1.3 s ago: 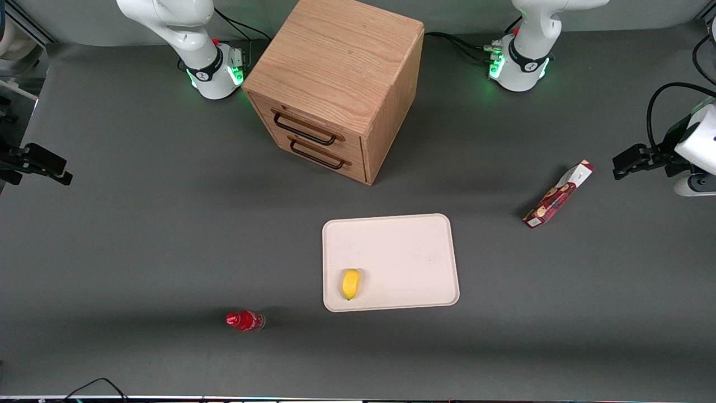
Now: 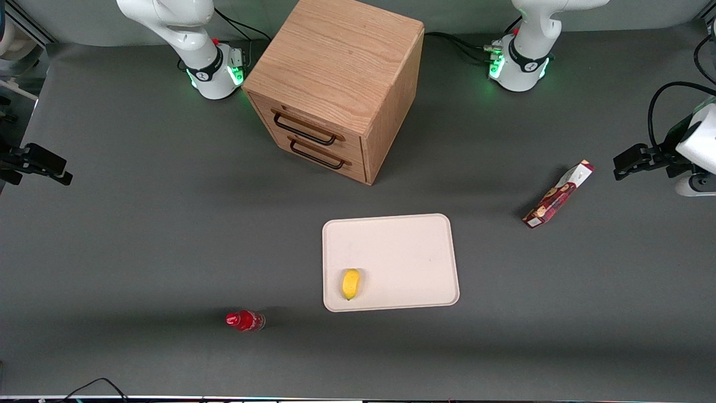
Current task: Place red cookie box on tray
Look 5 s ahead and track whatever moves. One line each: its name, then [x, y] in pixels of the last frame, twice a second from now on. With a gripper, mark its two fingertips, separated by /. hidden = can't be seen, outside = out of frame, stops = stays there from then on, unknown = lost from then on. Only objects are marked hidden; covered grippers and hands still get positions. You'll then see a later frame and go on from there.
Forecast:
red cookie box: [558, 194] [558, 194] [558, 194] [558, 194] [558, 194] [558, 194] [558, 194] [558, 194] [558, 194] [560, 195] [578, 189]
gripper: [618, 176]/[666, 173] [618, 176]/[666, 173] [606, 176]/[654, 175] [592, 165]/[636, 175] [579, 167]/[615, 180] [552, 173]/[583, 186] [543, 178]/[573, 191] [540, 184]/[569, 197] [545, 190]/[572, 203] [555, 196]/[562, 199] [569, 198]/[571, 199]

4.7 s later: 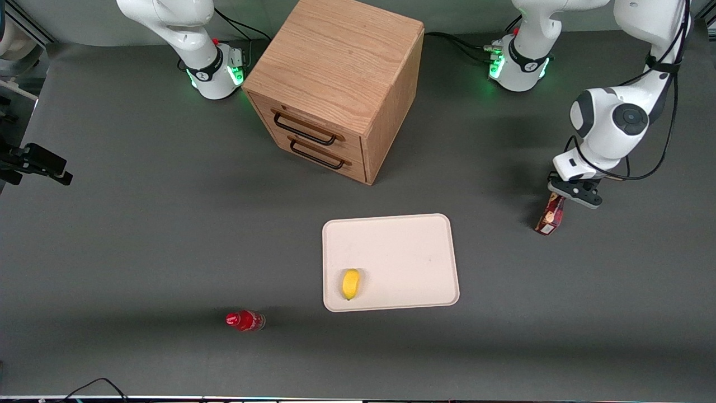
red cookie box: [562, 196] [591, 185] [628, 163] [597, 172] [516, 201] [460, 226] [439, 247] stops
gripper: [559, 198]/[560, 199] [587, 190]/[589, 191] [639, 163]/[641, 164] [590, 171]/[592, 171] [507, 199]/[510, 200] [459, 235]/[461, 235] [437, 251]/[439, 251] [435, 254]/[437, 254] [428, 255]/[448, 254] [423, 257]/[455, 256] [444, 228]/[482, 229]

